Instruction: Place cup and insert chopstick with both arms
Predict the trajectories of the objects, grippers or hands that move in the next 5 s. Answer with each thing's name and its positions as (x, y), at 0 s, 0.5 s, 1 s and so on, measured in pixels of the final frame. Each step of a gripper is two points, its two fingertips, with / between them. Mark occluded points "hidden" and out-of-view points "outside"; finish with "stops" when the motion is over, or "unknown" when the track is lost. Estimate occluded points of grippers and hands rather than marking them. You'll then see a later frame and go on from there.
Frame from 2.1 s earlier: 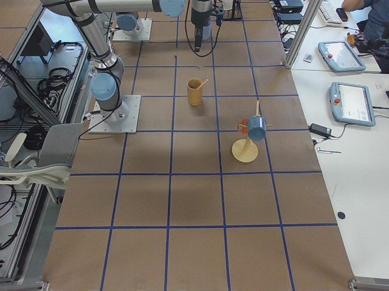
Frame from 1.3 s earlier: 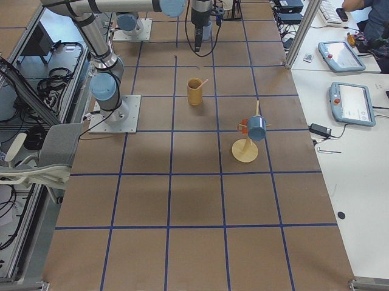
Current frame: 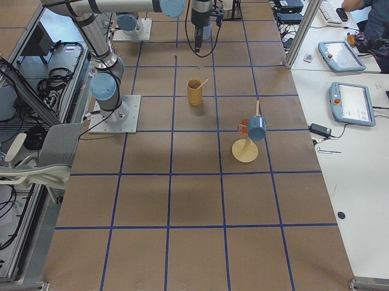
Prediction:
robot gripper: (198, 52)/(198, 49) (201, 58)/(201, 55) (204, 65)/(204, 62) (207, 71)/(206, 68) (206, 78)/(205, 75) (206, 85)/(205, 81) (206, 85)/(205, 82) (206, 85)/(205, 82) (207, 83)/(206, 81) (209, 80)/(207, 78) (210, 77)/(209, 75)

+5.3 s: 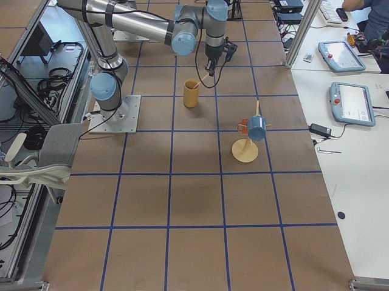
pink chopstick: (199, 83) (198, 82) (200, 76) (202, 68) (208, 54) (214, 40) (218, 35) (220, 35) (221, 36) (222, 42) (223, 47)
robot gripper: (211, 75)/(210, 73) (210, 74)/(209, 72) (212, 68)/(211, 65) (214, 60)/(213, 57) (219, 43)/(217, 41) (223, 27)/(221, 25) (225, 21)/(223, 20) (226, 20)/(224, 19) (227, 20)/(225, 18) (229, 22)/(227, 20) (230, 23)/(228, 21)

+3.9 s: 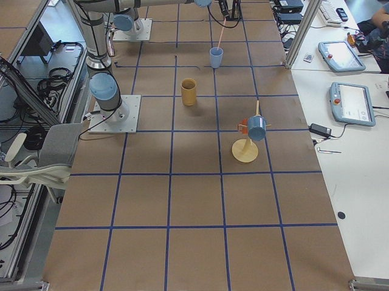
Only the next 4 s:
pink chopstick: (221, 35) (222, 40) (223, 46) (223, 50) stops
robot gripper: (227, 19)/(225, 18) (228, 21)/(226, 19) (230, 23)/(227, 20) (230, 26)/(228, 23) (224, 37)/(223, 34) (218, 47)/(218, 44) (208, 50)/(208, 47) stops

